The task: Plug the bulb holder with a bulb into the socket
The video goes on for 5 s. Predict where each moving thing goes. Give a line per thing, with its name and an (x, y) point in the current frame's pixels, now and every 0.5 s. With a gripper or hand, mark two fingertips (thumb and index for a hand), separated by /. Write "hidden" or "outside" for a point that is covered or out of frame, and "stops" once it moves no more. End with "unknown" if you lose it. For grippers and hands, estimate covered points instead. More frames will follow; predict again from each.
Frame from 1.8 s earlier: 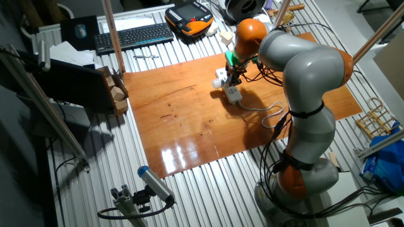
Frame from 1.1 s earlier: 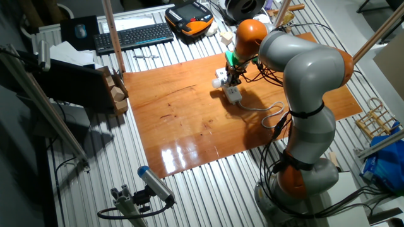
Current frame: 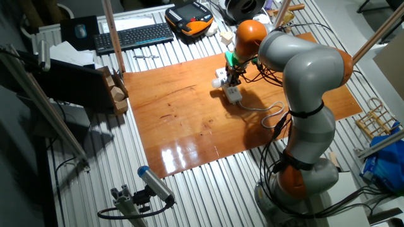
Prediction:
gripper: (227, 79)/(229, 86) (227, 80)/(229, 86) (226, 80)/(229, 86) (226, 80)/(229, 86) (226, 81)/(228, 87) (226, 81)/(228, 87) (225, 81)/(228, 87) (225, 81)/(228, 87) (225, 79)/(229, 89) (224, 76)/(230, 89) (223, 72)/(229, 85)

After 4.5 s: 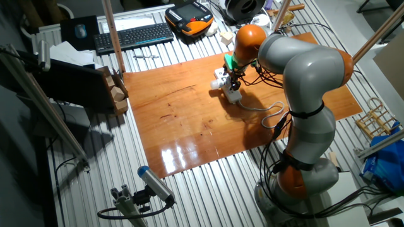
gripper: (224, 76)/(230, 89) (223, 72)/(229, 85) (217, 67)/(226, 80) (212, 71)/(219, 79) (211, 74)/(214, 77) (221, 76)/(221, 76) (223, 77)/(223, 77) (223, 77)/(223, 77) (223, 77)/(223, 77) (227, 81)/(227, 81) (230, 84)/(230, 84)

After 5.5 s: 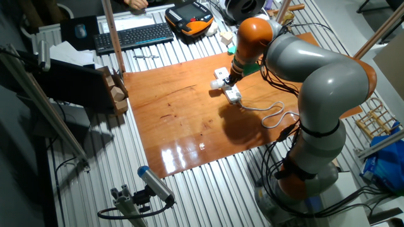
human hand: (133, 8)/(139, 9) (146, 28)/(153, 30) stops

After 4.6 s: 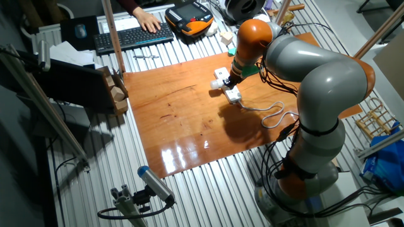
human hand: (145, 30)/(151, 32) (145, 30)/(151, 32) (145, 30)/(151, 32) (145, 30)/(151, 32) (145, 30)/(151, 32) (144, 30)/(151, 32) (146, 29)/(153, 31) (148, 26)/(155, 27) (148, 25)/(156, 24) (148, 25)/(157, 25) (149, 26)/(158, 28)

